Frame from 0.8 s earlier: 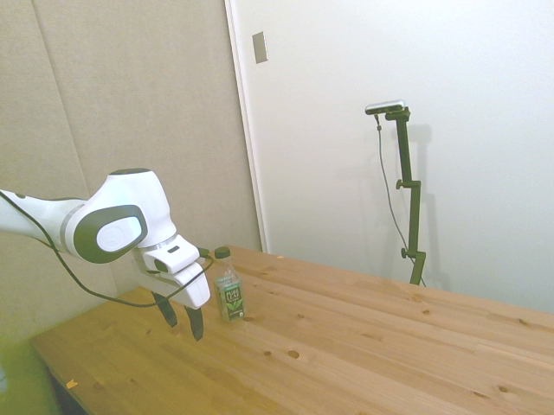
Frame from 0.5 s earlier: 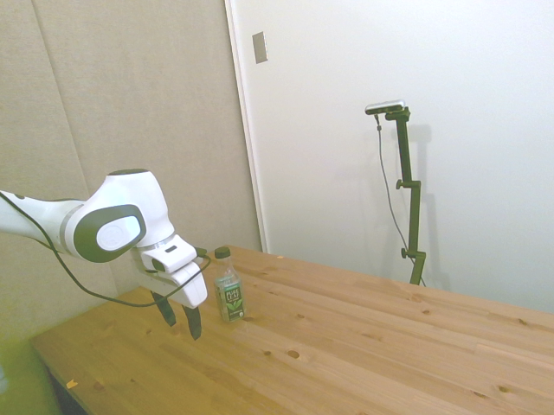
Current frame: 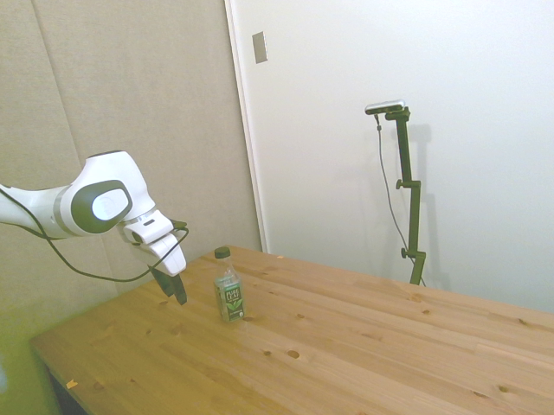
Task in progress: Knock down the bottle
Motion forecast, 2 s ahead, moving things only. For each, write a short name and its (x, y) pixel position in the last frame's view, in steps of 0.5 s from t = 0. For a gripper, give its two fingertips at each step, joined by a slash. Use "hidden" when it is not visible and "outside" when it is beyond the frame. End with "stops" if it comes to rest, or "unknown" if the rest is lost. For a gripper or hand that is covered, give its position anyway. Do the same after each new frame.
plastic bottle with green label: (229, 290) (229, 290) (233, 289) (241, 285) (248, 282)
gripper: (184, 301)/(170, 293) (199, 282)/(192, 278) (208, 267)/(208, 267) (238, 260)/(238, 260) (261, 256)/(261, 256)

